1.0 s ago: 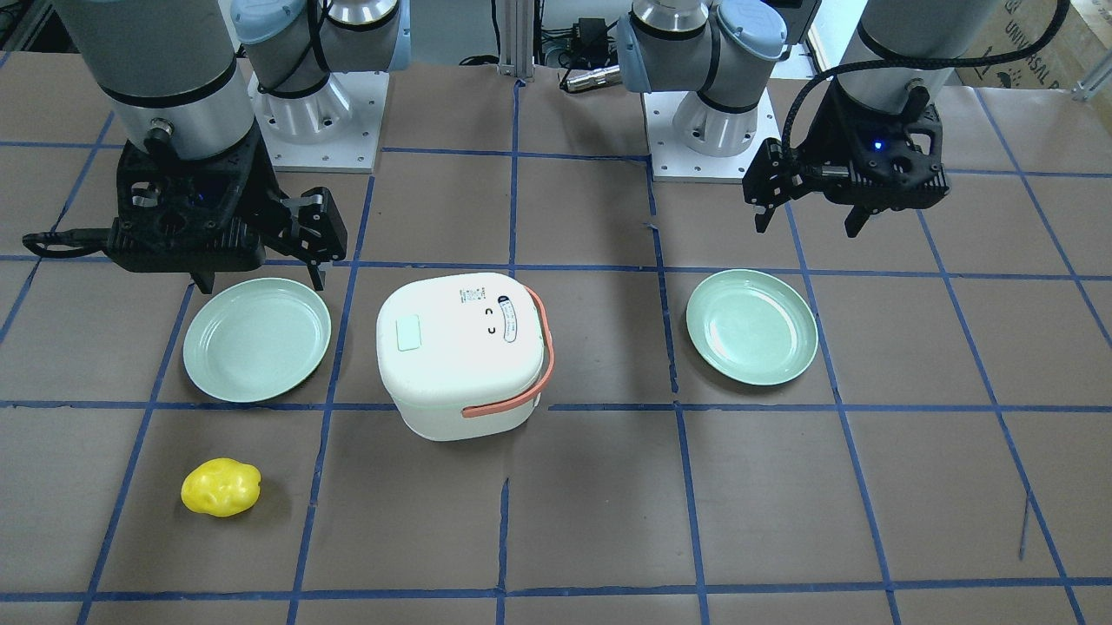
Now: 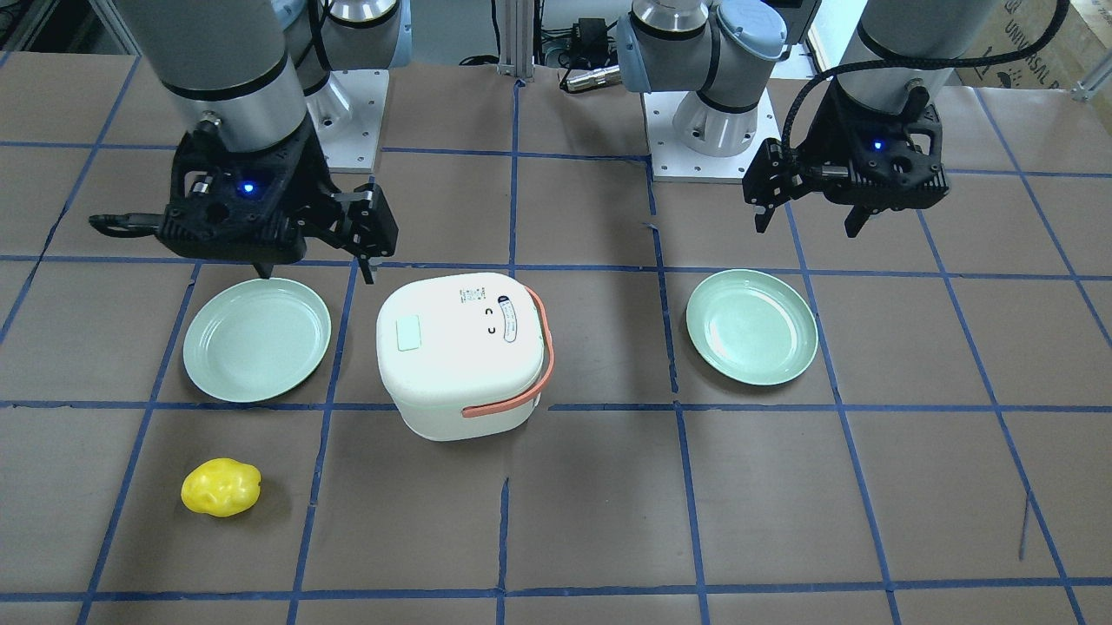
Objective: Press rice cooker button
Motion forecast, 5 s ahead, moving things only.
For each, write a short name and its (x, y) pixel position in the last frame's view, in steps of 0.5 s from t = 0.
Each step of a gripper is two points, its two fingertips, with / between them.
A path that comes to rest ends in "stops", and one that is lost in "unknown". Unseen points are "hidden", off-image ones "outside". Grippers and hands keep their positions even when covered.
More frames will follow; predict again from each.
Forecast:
robot's right gripper: (394, 277)/(304, 270) (411, 288)/(367, 286) (396, 312)/(395, 312) (398, 330)/(398, 330) (402, 330)/(401, 330) (407, 328)/(406, 328) (406, 329)/(405, 329) (405, 332)/(405, 332) (403, 315)/(391, 315) (376, 265)/(289, 263) (354, 265)/(256, 261)

